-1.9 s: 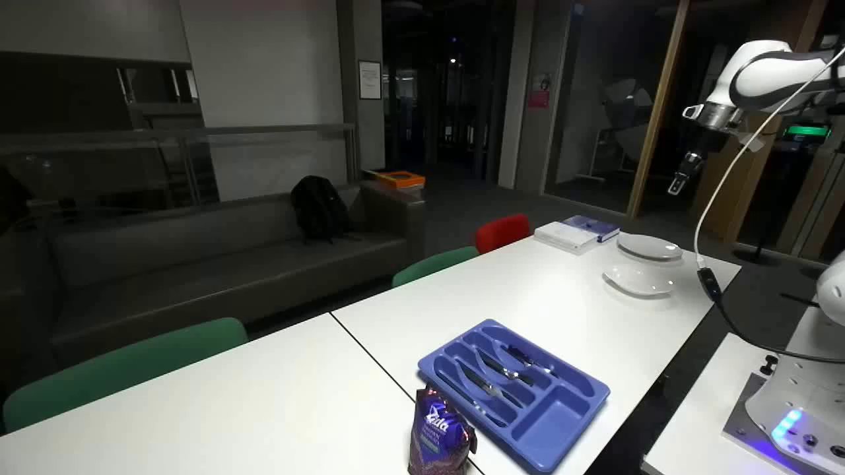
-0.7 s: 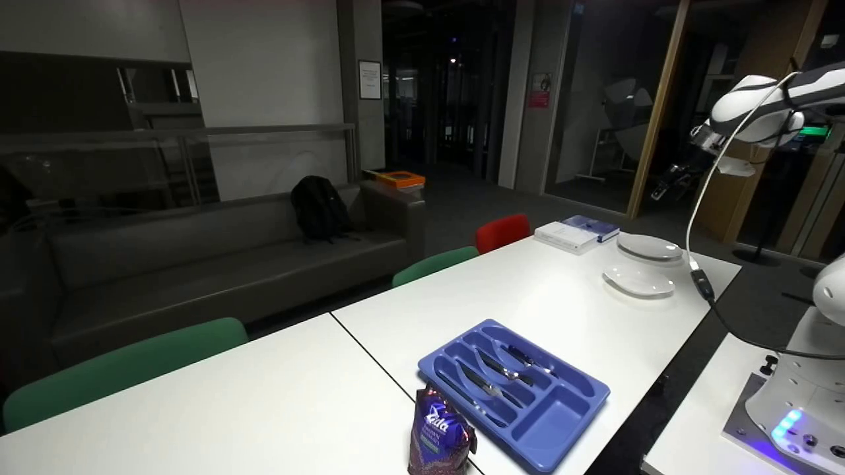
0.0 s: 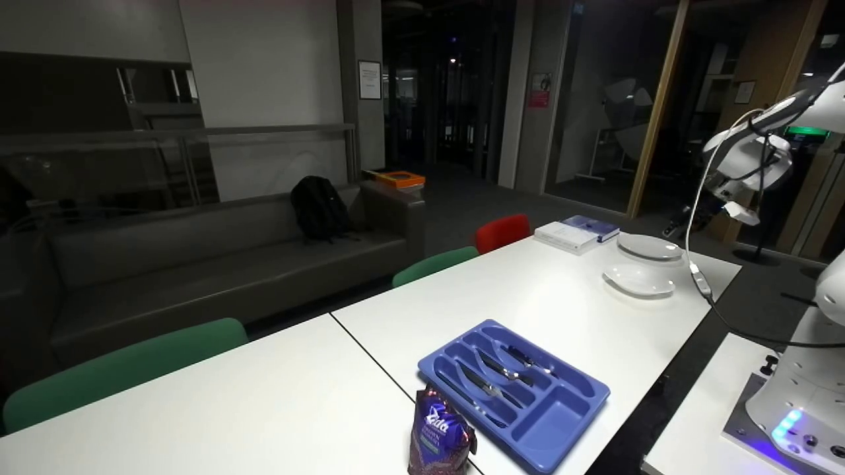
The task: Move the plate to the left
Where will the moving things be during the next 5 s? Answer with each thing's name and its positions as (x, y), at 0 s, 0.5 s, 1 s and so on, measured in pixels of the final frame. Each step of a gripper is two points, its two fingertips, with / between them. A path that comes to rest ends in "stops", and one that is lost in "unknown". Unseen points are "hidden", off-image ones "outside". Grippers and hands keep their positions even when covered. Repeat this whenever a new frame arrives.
gripper: (680, 239)/(666, 236) (684, 259)/(666, 250) (682, 258)/(664, 250) (677, 249)/(658, 239) (698, 256)/(678, 246) (690, 268)/(672, 258) (677, 281)/(660, 271) (678, 289)/(660, 280) stops

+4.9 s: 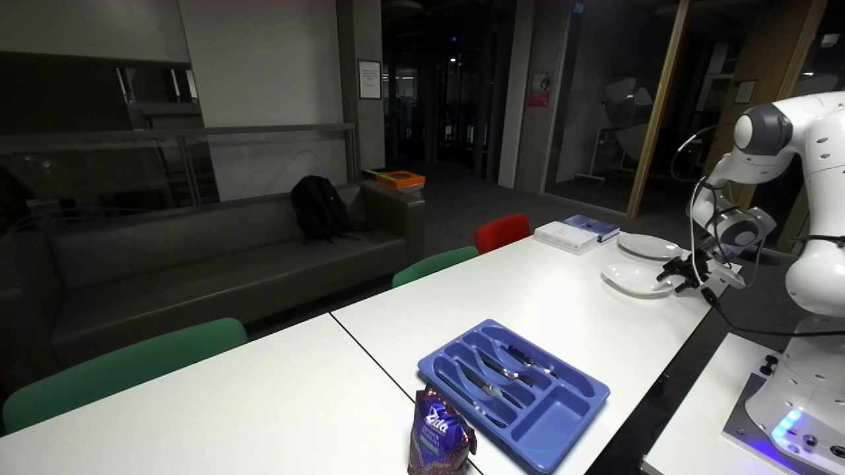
gripper: (677, 292)/(660, 282) (674, 292)/(656, 281) (672, 293)/(654, 280) (670, 292)/(652, 278) (668, 290)/(651, 275) (665, 289)/(647, 275) stops

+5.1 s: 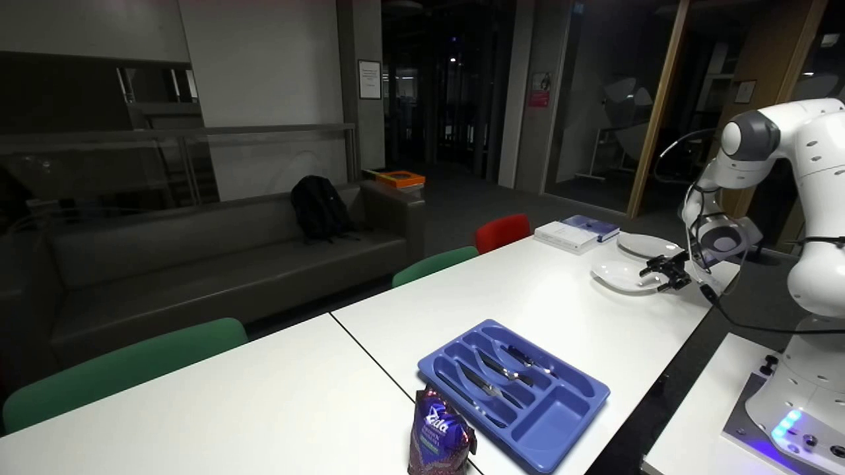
white deep plate: (627, 277) (627, 277) (627, 277) (622, 276) (617, 275) (617, 274) (615, 272) (606, 268) (597, 264) stops
gripper: (659, 291)/(642, 277) (657, 290)/(640, 275) (652, 289)/(635, 274) (645, 287)/(635, 278) (639, 284)/(637, 283) (638, 284)/(636, 282) (648, 277)/(647, 275) (641, 262)/(640, 261) (617, 256)/(616, 255) (611, 261)/(610, 260) (612, 266)/(611, 265)

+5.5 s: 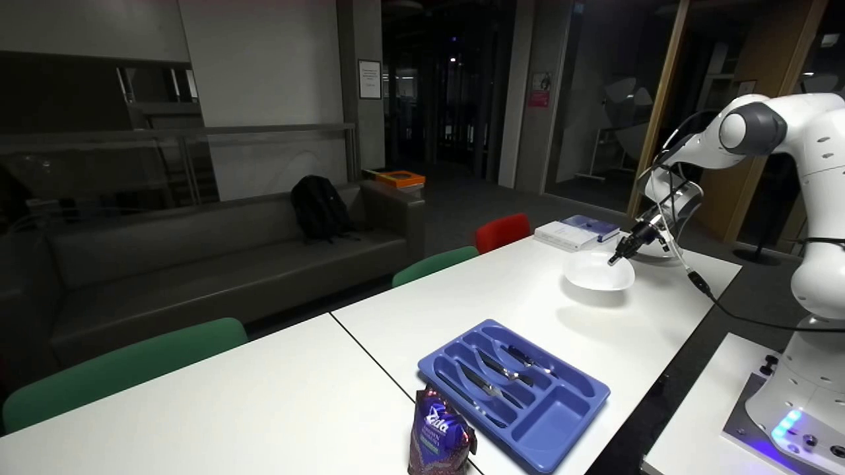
white deep plate: (598, 272) (595, 277) (586, 280) (575, 278) (572, 281) (572, 283) (570, 289) (563, 291) (555, 293) (551, 295) (548, 297)
gripper: (612, 266)/(611, 265) (609, 271)/(608, 270) (597, 274)/(597, 273) (585, 273)/(585, 272) (579, 273)/(579, 272) (580, 276)/(579, 275) (580, 282)/(579, 281) (575, 284)/(575, 283) (564, 284)/(564, 283) (557, 288)/(556, 287) (554, 290)/(554, 289)

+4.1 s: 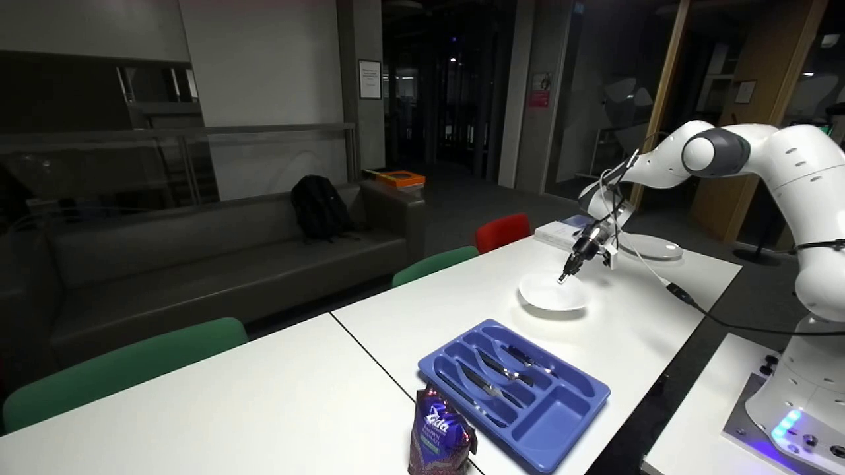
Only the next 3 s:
gripper: (561, 285)/(561, 284) (556, 289)/(556, 288) (553, 290)/(553, 289) (553, 290)/(551, 286) (555, 289)/(552, 282) (570, 284)/(562, 276) (598, 282)/(583, 273)

